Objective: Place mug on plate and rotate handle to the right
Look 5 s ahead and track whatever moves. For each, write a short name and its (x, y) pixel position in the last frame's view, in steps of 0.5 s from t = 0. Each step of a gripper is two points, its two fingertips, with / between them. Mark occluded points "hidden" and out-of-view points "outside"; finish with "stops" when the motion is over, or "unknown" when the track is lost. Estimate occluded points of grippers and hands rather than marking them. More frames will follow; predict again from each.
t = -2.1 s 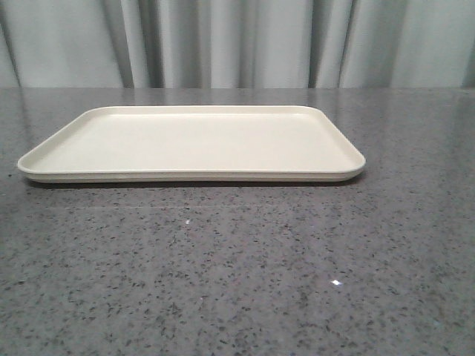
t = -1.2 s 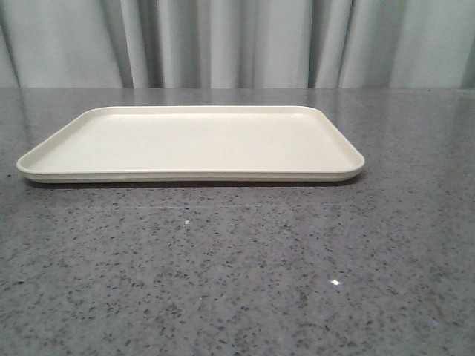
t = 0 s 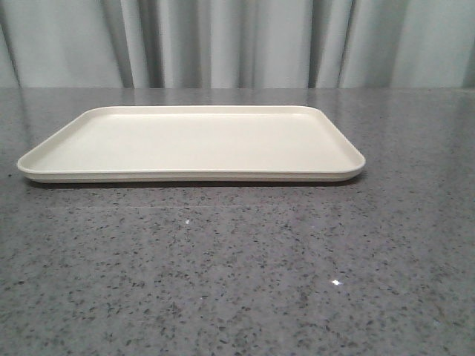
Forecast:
white smiley mug with black handle: hidden hidden hidden hidden hidden hidden hidden hidden hidden (44, 11) (177, 54)

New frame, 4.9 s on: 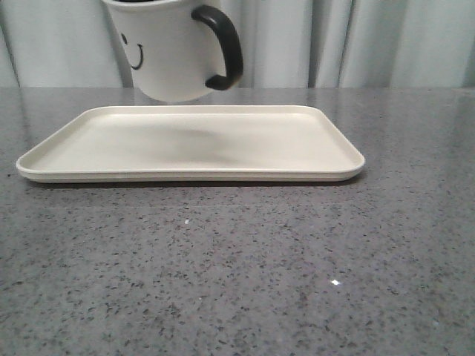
white smiley mug with black handle: (173, 46) (194, 85) (197, 98) (198, 101) (200, 104) (196, 106) stops
left gripper: (143, 31)/(132, 30) (169, 79)/(157, 76) (174, 94)/(162, 92) (176, 97)/(162, 94) (180, 83)/(155, 76) (171, 29)/(149, 24) outside outside outside outside outside

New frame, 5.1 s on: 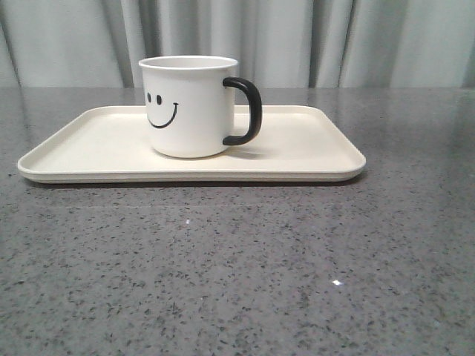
white smiley mug with black handle: (194, 107) (194, 107) (194, 107) (194, 107) (195, 106) (196, 103) (194, 73) (195, 10) (192, 42) (191, 72) (199, 75)
right gripper: outside outside outside (219, 36)/(252, 26) (213, 71)/(243, 62) (212, 97)/(229, 92) (215, 91)/(223, 88) outside outside (203, 61)/(211, 57) (210, 64)/(218, 61)

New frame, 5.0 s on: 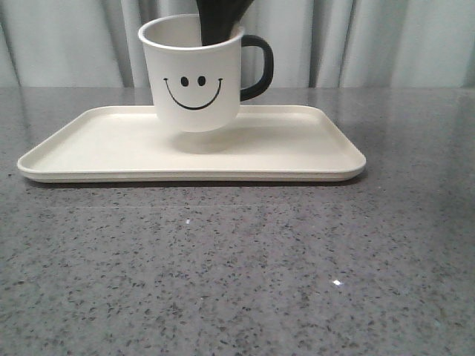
white smiley mug with black handle: (199, 73) (200, 93) (198, 99) (197, 99) (196, 101) (195, 105) stops
right gripper: (210, 63)/(218, 59) (211, 84)/(219, 80) (209, 90)/(217, 86) (209, 90)/(217, 86) (208, 92)/(217, 89) (206, 95)/(220, 89) outside outside outside outside outside

